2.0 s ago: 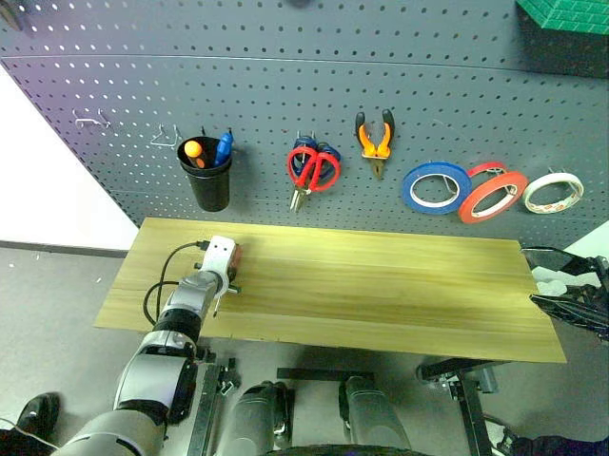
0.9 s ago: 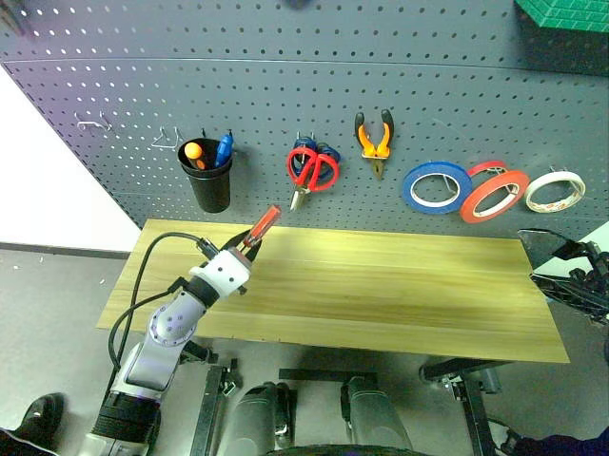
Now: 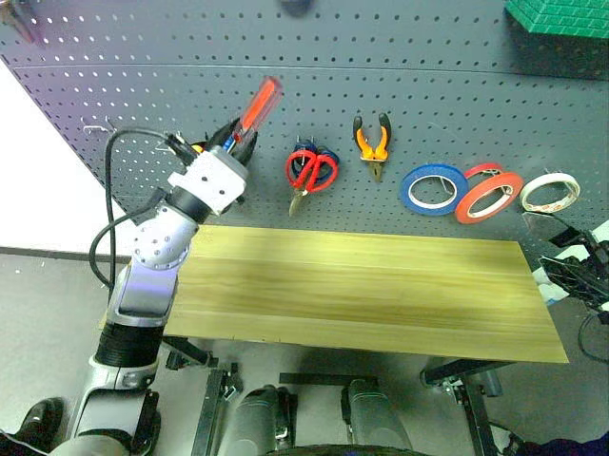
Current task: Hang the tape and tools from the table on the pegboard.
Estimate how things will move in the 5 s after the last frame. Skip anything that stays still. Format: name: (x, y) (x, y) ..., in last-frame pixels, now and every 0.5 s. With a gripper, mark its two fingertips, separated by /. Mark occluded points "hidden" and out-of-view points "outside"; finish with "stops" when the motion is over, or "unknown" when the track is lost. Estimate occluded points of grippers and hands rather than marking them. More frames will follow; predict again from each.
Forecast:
red-handled screwdriver: (257, 111) (228, 32) (198, 36) (187, 76) (192, 80) (173, 85) (172, 93) (167, 99) (169, 123) (172, 131) (177, 131)
left gripper: (240, 118)/(257, 131) (212, 43)/(234, 59) (187, 50)/(209, 60) (180, 89)/(200, 93) (186, 94)/(205, 98) (168, 102)/(188, 104) (168, 109)/(187, 110) (166, 116)/(184, 115) (168, 139)/(185, 137) (168, 141)/(197, 142) (165, 133)/(204, 138)
right gripper: (540, 258)/(522, 214) (540, 251)/(522, 204) (540, 249)/(522, 202) (545, 251)/(528, 205) (543, 252)/(525, 205) (541, 251)/(523, 204) (540, 252)/(521, 204) (537, 251)/(520, 203) (536, 250)/(518, 202) (534, 249)/(517, 202) (535, 243)/(517, 197)

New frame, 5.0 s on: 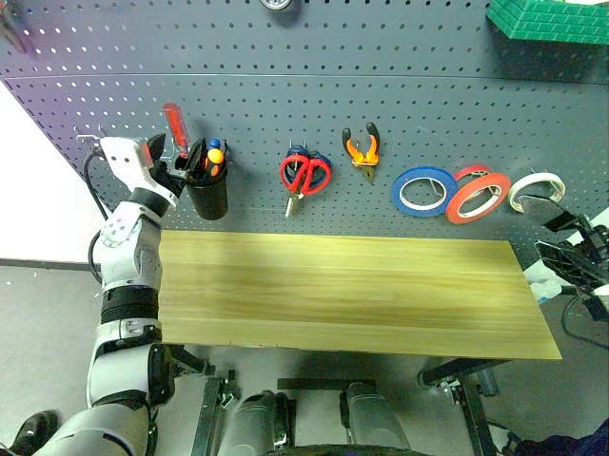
red-handled screwdriver: (177, 131) (205, 153) (212, 150) (210, 156) (214, 161) (215, 163) (214, 165) (213, 166) (211, 167) (208, 168) (206, 169)
left gripper: (165, 133)/(204, 138) (147, 93)/(192, 97) (246, 138)/(282, 162) (292, 226)/(315, 257) (241, 244)/(264, 262) (237, 242)/(261, 257) (226, 233)/(254, 244) (218, 229)/(250, 238) (220, 235)/(252, 244) (220, 247)/(253, 257) (219, 248)/(253, 257)
right gripper: (535, 243)/(517, 197) (531, 237)/(515, 194) (528, 237)/(514, 192) (504, 240)/(497, 198) (458, 271)/(462, 232) (439, 271)/(449, 244) (420, 254)/(442, 244) (423, 255)/(455, 256) (428, 255)/(464, 257) (419, 262)/(456, 264) (415, 263)/(452, 265)

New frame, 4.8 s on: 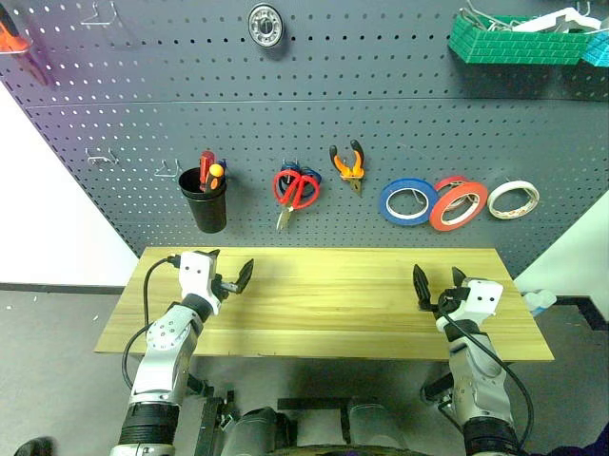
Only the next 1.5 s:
left gripper: (220, 249)/(253, 258) (219, 247)/(254, 256) (221, 248)/(255, 257) (208, 262)/(245, 272)
right gripper: (415, 264)/(453, 267) (414, 261)/(451, 263) (417, 264)/(455, 265) (420, 282)/(460, 282)

